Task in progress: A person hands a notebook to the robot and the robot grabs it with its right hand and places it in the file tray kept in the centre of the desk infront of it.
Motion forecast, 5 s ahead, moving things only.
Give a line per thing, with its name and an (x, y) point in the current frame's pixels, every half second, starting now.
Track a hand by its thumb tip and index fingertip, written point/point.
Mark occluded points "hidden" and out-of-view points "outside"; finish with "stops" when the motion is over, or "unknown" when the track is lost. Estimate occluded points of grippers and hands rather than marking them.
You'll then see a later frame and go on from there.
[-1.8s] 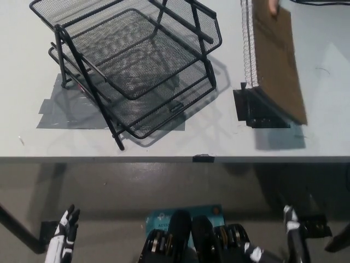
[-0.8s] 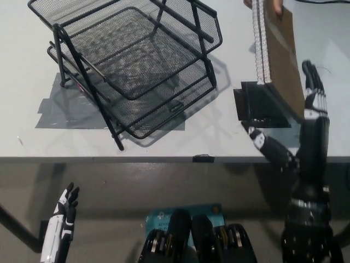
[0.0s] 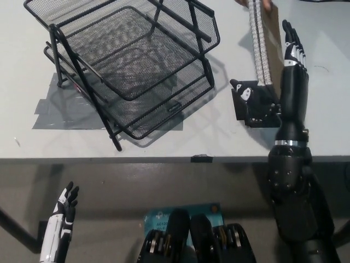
brown spiral notebook: (268, 49) (278, 43) (295, 36) (310, 19) hidden hidden (166, 55) (170, 51) (160, 37) (143, 43) (145, 45)
left robot hand: (76, 201)/(78, 187) (76, 201)/(77, 187) (77, 203)/(77, 188) (79, 204)/(78, 188) (84, 208)/(81, 191) (85, 214)/(83, 197) (86, 218)/(85, 201) (87, 219)/(87, 203) (89, 220)/(91, 204) (93, 221)/(96, 207) (97, 220)/(104, 212)
right robot hand: (231, 81)/(285, 21) (255, 51)/(298, 28) (280, 27)/(317, 29) (287, 11)/(328, 14) (229, 0)/(282, 0) (200, 43)/(212, 38) (182, 71)/(169, 65) (177, 67)/(163, 64) (161, 52)/(148, 49) (150, 63)/(137, 65) (147, 77)/(134, 80)
human hand: (268, 10)/(244, 5) (265, 5)/(249, 11) (262, 3)/(251, 15) outside outside outside outside outside outside outside outside

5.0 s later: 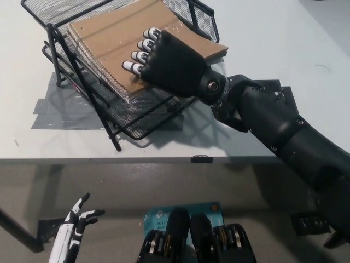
brown spiral notebook: (145, 45) (149, 38) (140, 33) (133, 27) (135, 24) (140, 28) (145, 29) (150, 35) (153, 39) stops
left robot hand: (97, 220)/(104, 212) (107, 216)/(102, 214) (111, 217)/(105, 215) (114, 218)/(108, 215) (118, 219)/(112, 216) (118, 222)/(112, 219) (118, 221)/(111, 219) (118, 220)/(110, 218) (118, 216)/(111, 214) (118, 211)/(111, 210) (111, 211)/(108, 206)
right robot hand: (147, 77)/(134, 80) (152, 66)/(139, 68) (137, 56)/(125, 59) (126, 48)/(109, 44) (129, 49)/(94, 17) (147, 60)/(116, 10) (173, 60)/(157, 3) (201, 57)/(188, 0) (243, 62)/(233, 5) (300, 86)/(302, 25) (299, 163)/(307, 99)

